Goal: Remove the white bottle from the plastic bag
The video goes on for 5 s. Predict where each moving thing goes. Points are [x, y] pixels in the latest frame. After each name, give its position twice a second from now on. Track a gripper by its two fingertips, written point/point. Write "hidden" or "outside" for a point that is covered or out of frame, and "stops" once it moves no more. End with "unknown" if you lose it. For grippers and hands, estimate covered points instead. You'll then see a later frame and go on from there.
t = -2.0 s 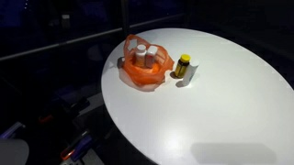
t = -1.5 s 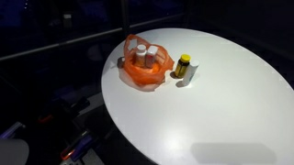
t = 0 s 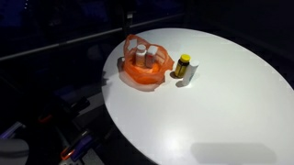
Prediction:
gripper: [127, 26]/[118, 15] [138, 28]/[129, 18] [138, 28]/[129, 18] [140, 33]/[132, 23] [147, 44]/[140, 34] [149, 50]/[142, 40] [147, 53]/[140, 44] [144, 53]/[138, 44] [144, 53]/[137, 45] [143, 55]/[137, 48] [142, 53]/[139, 48]

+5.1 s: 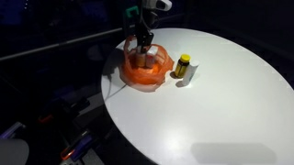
white bottle with yellow label: [141, 56] [142, 50] [151, 44] [160, 38] [172, 46] [177, 59] [180, 68] [178, 74] [176, 77] stops
gripper: [143, 53]/[139, 48] [144, 46]/[140, 42] [145, 31]/[141, 27] [161, 30]/[157, 25] [175, 40]/[172, 34] [180, 57]/[177, 50] [182, 66]/[180, 59] [180, 72]/[178, 65] [176, 76]/[174, 69] [179, 68]/[174, 54] [173, 46]/[166, 34]

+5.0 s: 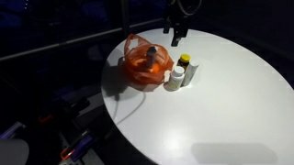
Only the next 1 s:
gripper: [173, 46]/[166, 34] [162, 26]/[152, 16] [151, 12]/[140, 3]

